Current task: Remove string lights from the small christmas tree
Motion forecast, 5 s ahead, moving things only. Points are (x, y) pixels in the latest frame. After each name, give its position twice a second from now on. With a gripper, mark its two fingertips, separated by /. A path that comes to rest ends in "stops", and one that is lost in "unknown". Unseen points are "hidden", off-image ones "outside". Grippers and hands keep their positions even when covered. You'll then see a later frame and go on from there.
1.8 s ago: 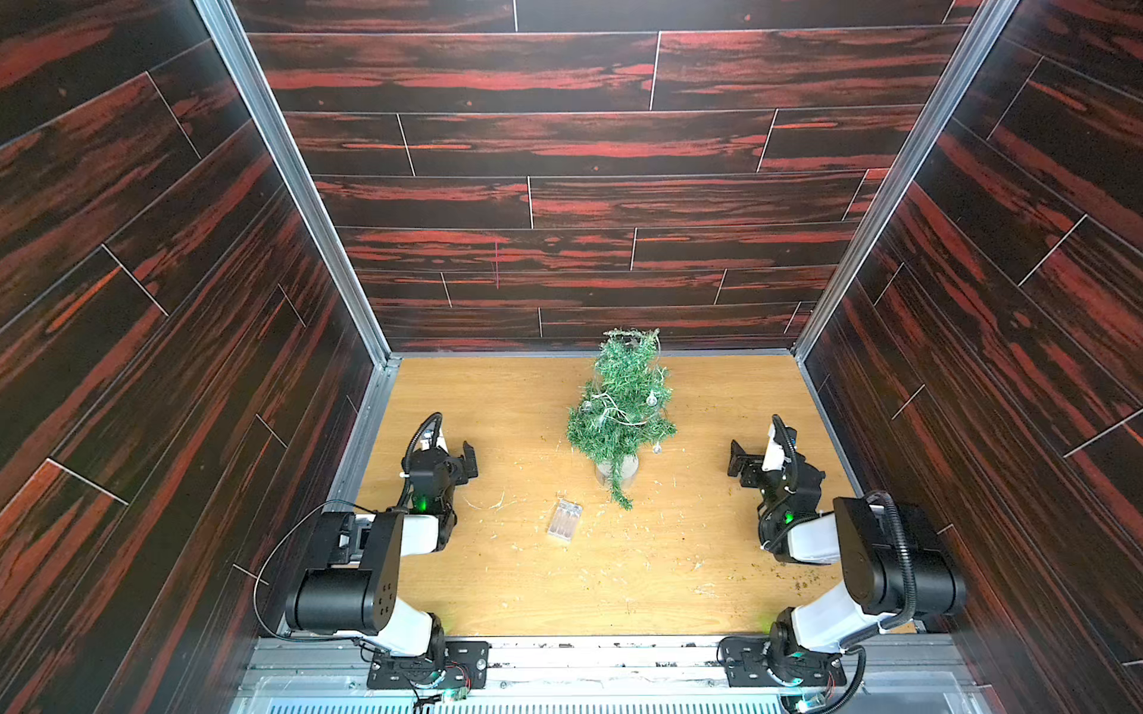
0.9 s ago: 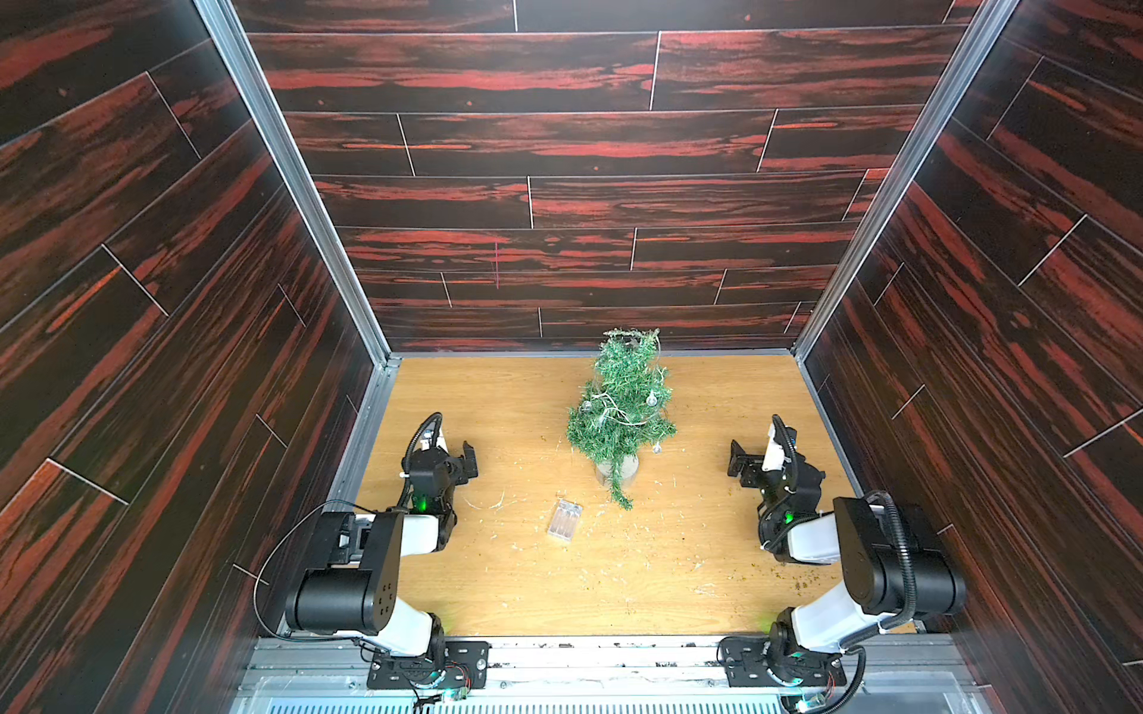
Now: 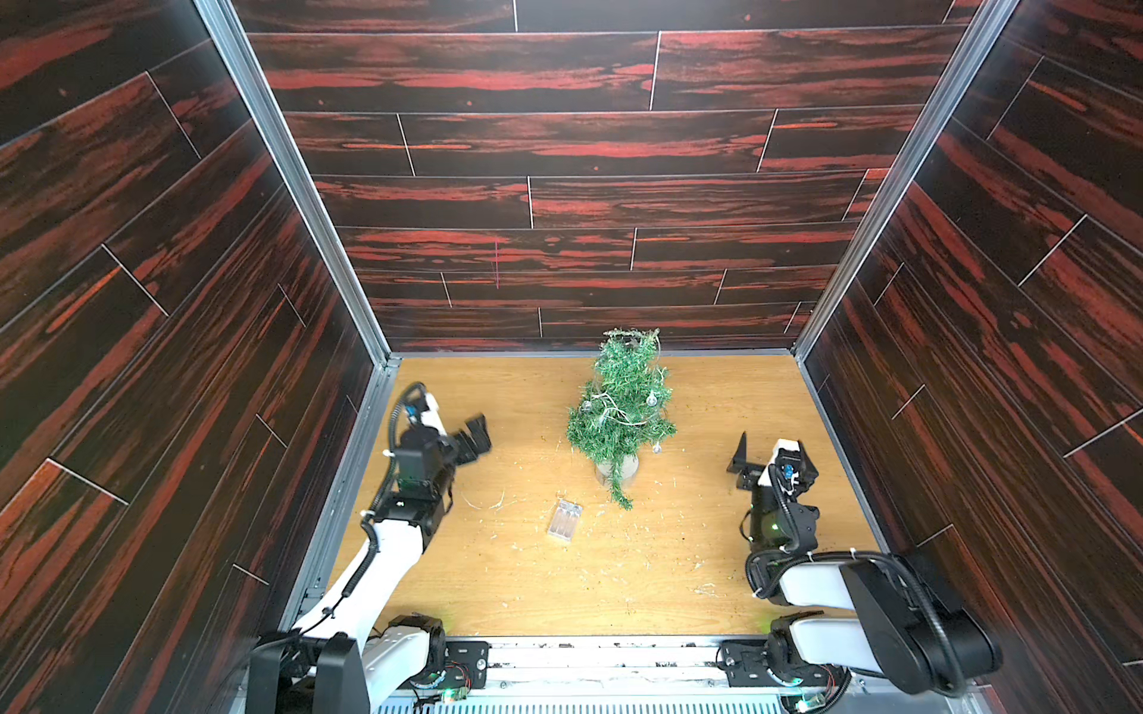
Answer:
string lights: (621, 411) (621, 411) (621, 411) (621, 411) (621, 411) (621, 411) (621, 411) (621, 411) (625, 398) (620, 386) (601, 396)
robot's left gripper: (444, 433)/(483, 419) (456, 454)/(493, 439) (444, 469)/(479, 446) (439, 487)/(468, 459) (452, 484)/(479, 459) stops
robot's right gripper: (744, 433)/(795, 442) (701, 406)/(751, 408) (713, 407)/(753, 419) (688, 408)/(714, 406) (650, 397)/(674, 391) (647, 378)/(668, 374) (645, 368)/(659, 365) (654, 366)/(654, 366) (672, 335)/(672, 335) (645, 281)/(645, 281) (571, 304)/(571, 304)

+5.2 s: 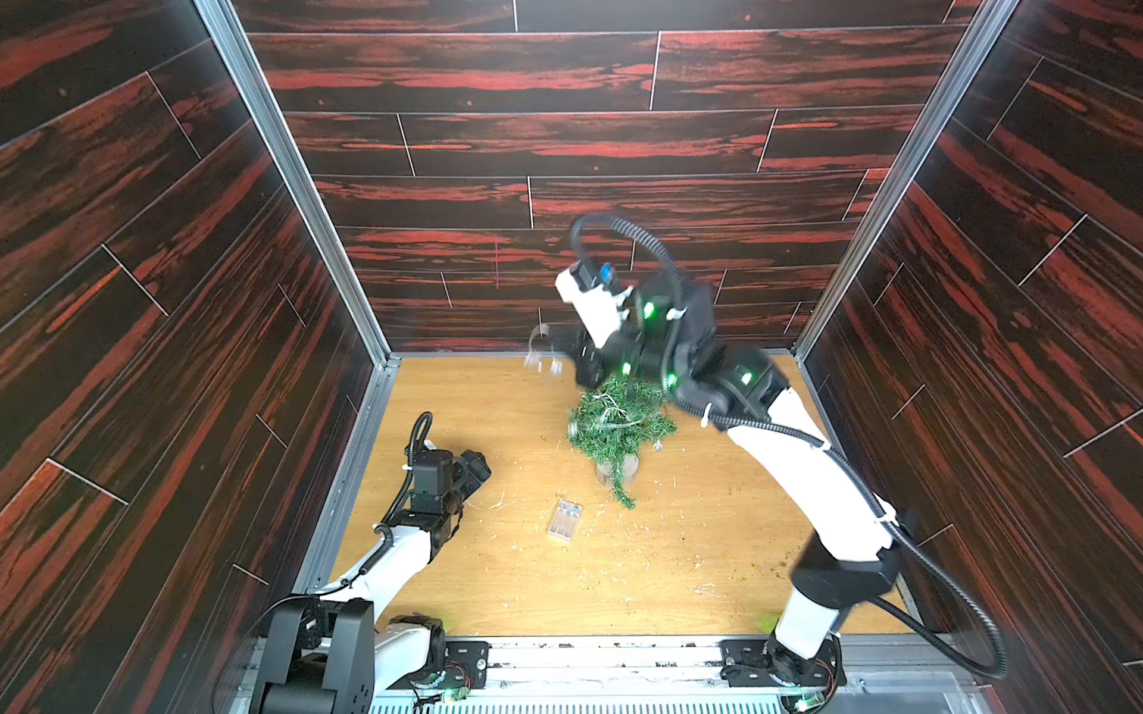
string lights: (593, 400) (611, 430) (650, 434) (646, 436) (643, 438) (655, 423) (675, 388) (670, 370) (652, 401) (644, 417) (642, 423)
robot's left gripper: (454, 481)/(481, 457) (455, 480)/(481, 456) (455, 480)/(481, 456) (455, 480)/(482, 456) (456, 480)/(482, 457) (456, 479)/(482, 457) (454, 447)/(480, 429) (477, 367)/(510, 359) (512, 360)/(546, 357) (510, 392)/(544, 388) (509, 395)/(543, 391)
robot's right gripper: (550, 339)/(550, 339) (637, 414)/(637, 414) (739, 429)/(739, 429) (702, 459)/(702, 459) (690, 460)/(690, 460) (738, 407)/(738, 407) (786, 284)/(786, 284) (761, 223)/(761, 223) (735, 340)/(735, 340) (691, 402)/(691, 402) (674, 389)/(677, 388)

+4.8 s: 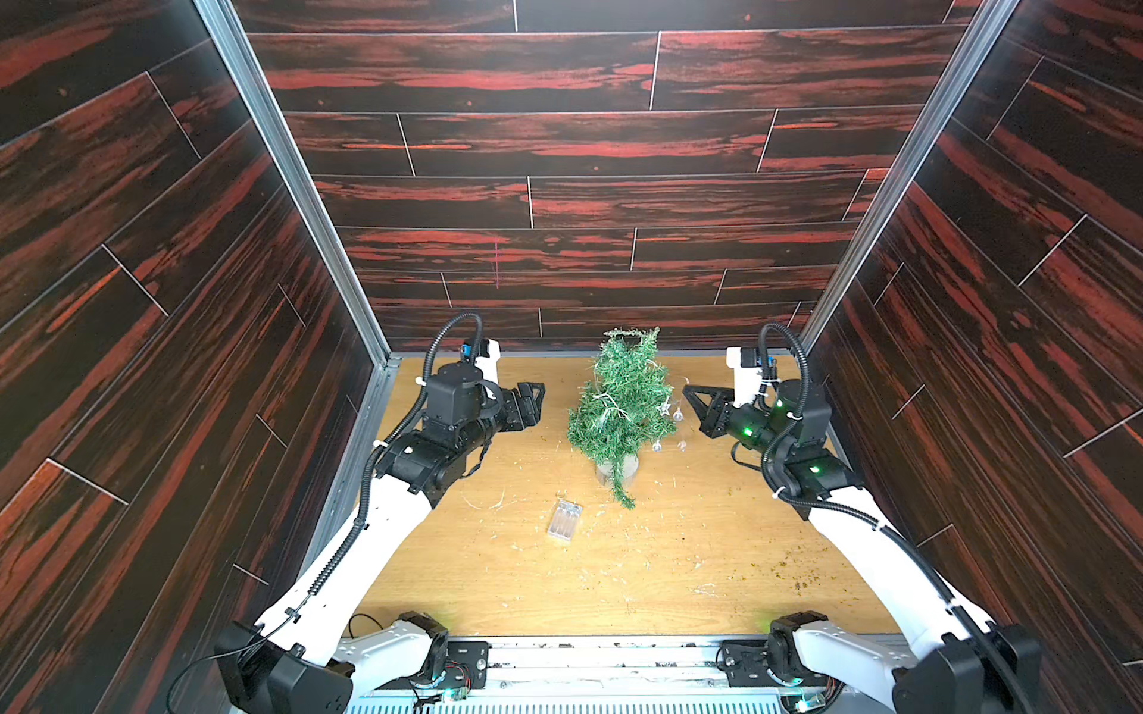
string lights: (643, 419) (641, 428) (639, 434) (642, 412) (636, 389) (621, 366) (610, 360) (605, 364) (603, 369) (602, 373) (574, 392)
robot's left gripper: (509, 392)/(543, 389) (507, 394)/(541, 390) (505, 393)/(540, 390) (500, 395)/(536, 392) (495, 395)/(532, 393) (498, 389)/(537, 388) (512, 304)/(559, 306) (550, 287)/(593, 295) (572, 275)/(602, 280) (583, 286)/(583, 286) (540, 297)/(540, 297)
robot's right gripper: (683, 389)/(685, 389) (666, 389)/(671, 387) (664, 387)/(670, 387) (690, 372)/(690, 372) (685, 293)/(685, 293) (641, 242)/(641, 242) (617, 228)/(617, 228) (601, 241)/(601, 241) (597, 246)/(597, 246) (596, 250)/(599, 249) (605, 272)/(616, 271)

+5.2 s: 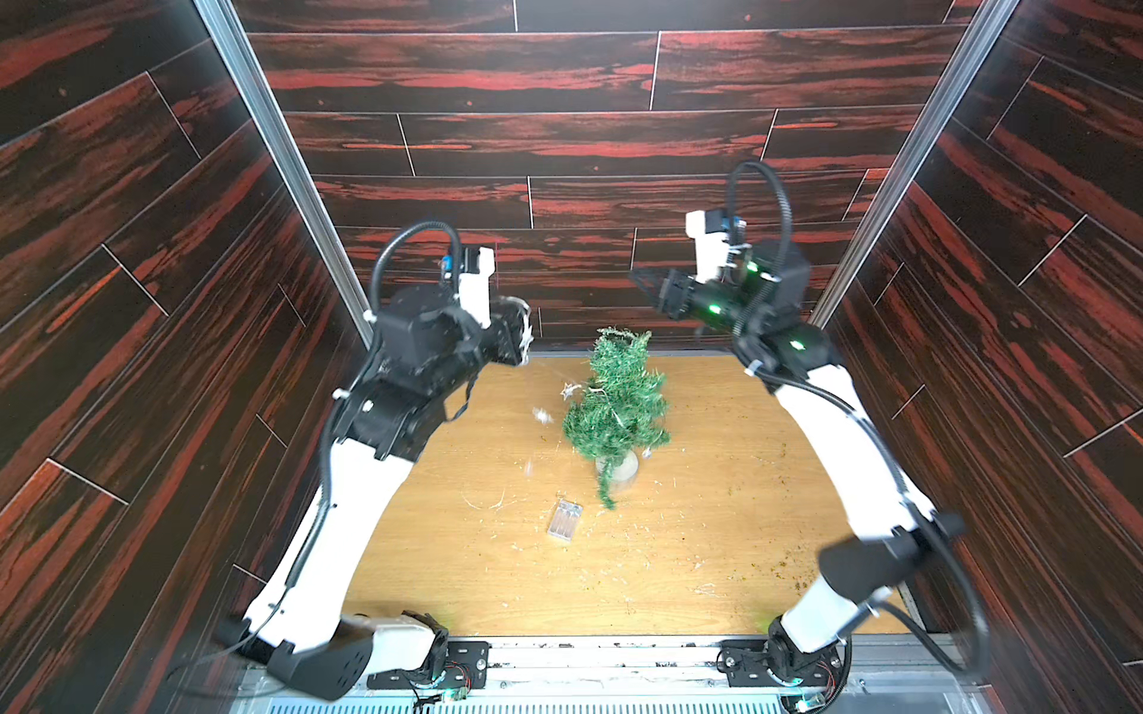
string lights: (559, 400) (564, 424) (580, 441) (581, 439) (588, 444) (589, 444) (589, 444) (589, 443) (589, 443) (593, 443) (616, 448)
robot's left gripper: (525, 306)/(525, 306) (544, 350)/(545, 350) (582, 382)/(582, 382) (576, 377)/(576, 377) (590, 386)/(590, 386) (592, 385)/(592, 385) (593, 385)/(593, 385) (594, 383)/(594, 383) (595, 381)/(596, 381) (594, 379)/(594, 379) (566, 378)/(590, 381)
robot's right gripper: (635, 273)/(649, 272) (661, 338)/(679, 338) (693, 392)/(713, 392) (664, 452)/(675, 446) (623, 471)/(632, 456) (593, 457)/(607, 440) (578, 437)/(593, 419) (571, 443)/(584, 424) (570, 441)/(578, 430) (578, 435)/(578, 434) (630, 439)/(630, 438)

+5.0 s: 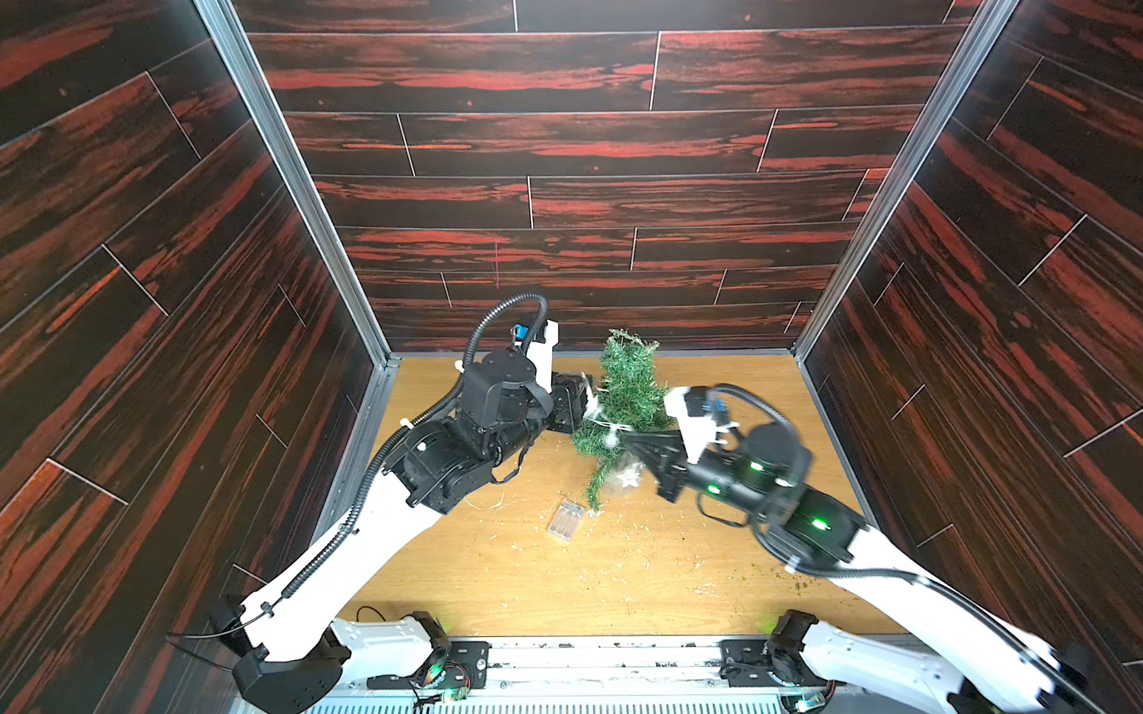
string lights: (613, 448) (670, 448) (685, 425) (688, 411) (672, 433) (688, 422) (706, 393) (692, 338) (623, 317) (607, 327) (604, 328)
robot's left gripper: (568, 378)/(591, 381) (554, 379)/(587, 382) (545, 386)/(578, 389) (533, 390)/(564, 393) (551, 405)/(580, 408) (552, 410)/(579, 412) (549, 419)/(575, 420) (537, 417)/(567, 419) (509, 358)/(548, 359) (531, 301)/(568, 309) (553, 286)/(588, 295)
robot's right gripper: (624, 439)/(625, 439) (706, 422)/(707, 422) (738, 372)/(738, 372) (738, 352)/(738, 352) (699, 390)/(699, 390) (740, 388)/(741, 387) (773, 327)/(773, 327) (744, 252)/(744, 252) (649, 215)/(649, 215) (609, 232)/(609, 232) (606, 238)/(606, 238)

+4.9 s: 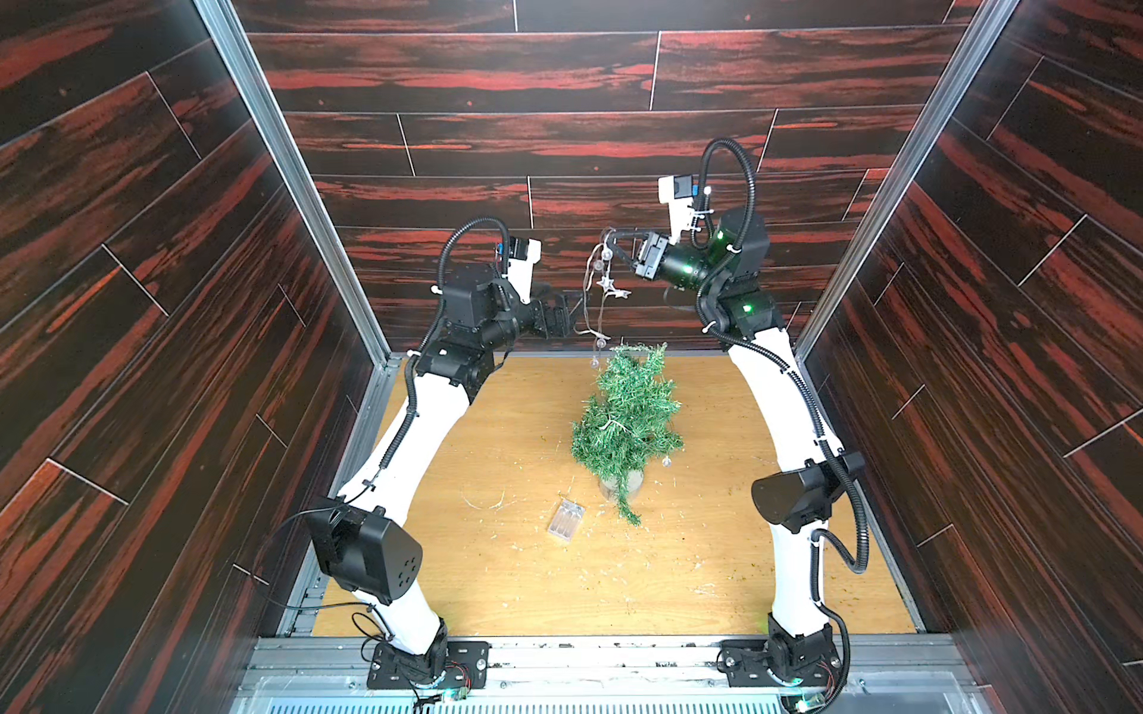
string lights: (604, 328) (605, 328) (603, 330) (600, 330) (598, 331) (594, 333) (588, 336) (569, 372) (579, 403) (616, 414) (651, 402)
robot's left gripper: (551, 286)/(587, 295) (549, 301)/(584, 311) (560, 293)/(592, 303) (582, 297)/(607, 302) (600, 299)/(613, 302) (605, 305)/(605, 305) (582, 295)/(582, 295) (546, 339)/(546, 339) (565, 379)/(566, 379) (607, 396)/(607, 396) (653, 377)/(654, 377)
robot's right gripper: (606, 236)/(606, 236) (608, 242)/(608, 242) (606, 242)/(606, 243) (598, 241)/(599, 241) (598, 242)/(598, 242) (598, 241)/(599, 241) (603, 249)/(610, 250) (648, 280)/(661, 282) (704, 349)/(722, 351) (704, 428)/(721, 428) (666, 475)/(674, 472)

